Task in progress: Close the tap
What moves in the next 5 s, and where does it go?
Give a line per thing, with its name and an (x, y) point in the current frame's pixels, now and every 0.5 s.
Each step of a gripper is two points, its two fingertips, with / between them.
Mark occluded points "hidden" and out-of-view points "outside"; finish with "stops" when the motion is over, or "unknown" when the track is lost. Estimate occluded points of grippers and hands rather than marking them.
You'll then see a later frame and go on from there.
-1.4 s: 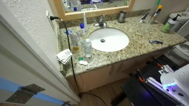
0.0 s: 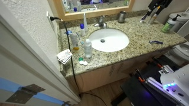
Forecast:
black robot gripper: (148, 15)/(156, 15) (137, 17)/(145, 18) (125, 19)/(134, 20) (118, 20)/(127, 21) (111, 21)/(120, 21) (102, 15)/(111, 17) (101, 16)/(110, 18) (97, 14)/(106, 15) (99, 15)/(108, 16) (100, 16)/(106, 17) (101, 17)/(104, 18)

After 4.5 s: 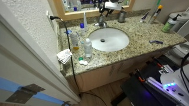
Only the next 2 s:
black robot gripper: (100, 16)/(106, 17) (101, 17)/(104, 18) (102, 18)/(104, 19) (102, 19)/(104, 20) (103, 22)/(105, 22)

